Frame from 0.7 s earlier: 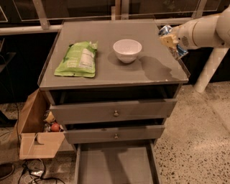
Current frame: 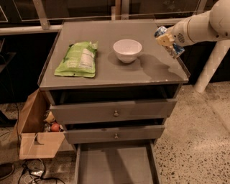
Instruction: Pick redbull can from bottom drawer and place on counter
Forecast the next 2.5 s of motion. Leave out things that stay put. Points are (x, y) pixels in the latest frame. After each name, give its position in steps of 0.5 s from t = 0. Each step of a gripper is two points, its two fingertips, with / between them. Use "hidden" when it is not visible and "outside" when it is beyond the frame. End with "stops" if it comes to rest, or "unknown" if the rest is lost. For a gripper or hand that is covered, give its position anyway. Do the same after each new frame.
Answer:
blue and silver redbull can: (170, 42) (168, 47) (167, 52) (166, 56) (166, 56) (166, 58)
robot gripper: (157, 40)/(164, 34) (157, 45)/(164, 39) (155, 51)/(163, 45) (154, 54)/(162, 48) (154, 55)/(162, 49) (153, 57)/(162, 49)

